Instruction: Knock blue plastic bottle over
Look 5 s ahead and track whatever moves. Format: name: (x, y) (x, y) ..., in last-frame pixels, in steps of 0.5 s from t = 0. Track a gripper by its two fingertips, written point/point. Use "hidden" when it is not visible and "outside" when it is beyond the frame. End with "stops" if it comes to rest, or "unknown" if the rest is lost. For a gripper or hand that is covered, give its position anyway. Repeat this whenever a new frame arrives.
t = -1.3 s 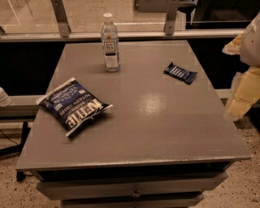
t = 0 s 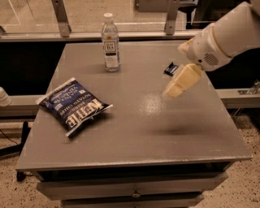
clear plastic tea bottle with white cap: (110, 45) (110, 45) (110, 45) (110, 45) (110, 45) (110, 45) (110, 45) (110, 45) (109, 47) (112, 49) (118, 48)
robot gripper with yellow fingers: (166, 96)/(179, 48) (152, 88)/(168, 44) (139, 81)/(157, 40) (128, 77)/(149, 40) (120, 78)/(142, 45) (111, 76)/(131, 44) (104, 70)/(123, 41) (100, 61)/(114, 41) (101, 58)/(110, 47) (105, 61)/(113, 49) (112, 62)/(119, 48)

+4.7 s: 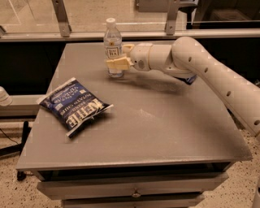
clear plastic tea bottle with white cap: (113, 50) (121, 48) (129, 48) (133, 58) (134, 66) (133, 71) (130, 74) (129, 78) (129, 82) stops
robot gripper with yellow fingers: (106, 62)/(115, 49) (115, 63)/(122, 48) (126, 64)/(129, 48) (133, 73)/(135, 55) (137, 79)/(137, 61) (138, 84)/(137, 66) (136, 87)/(134, 68) (137, 91)/(131, 65) (143, 100)/(127, 56) (143, 100)/(134, 55) (145, 99)/(147, 53)

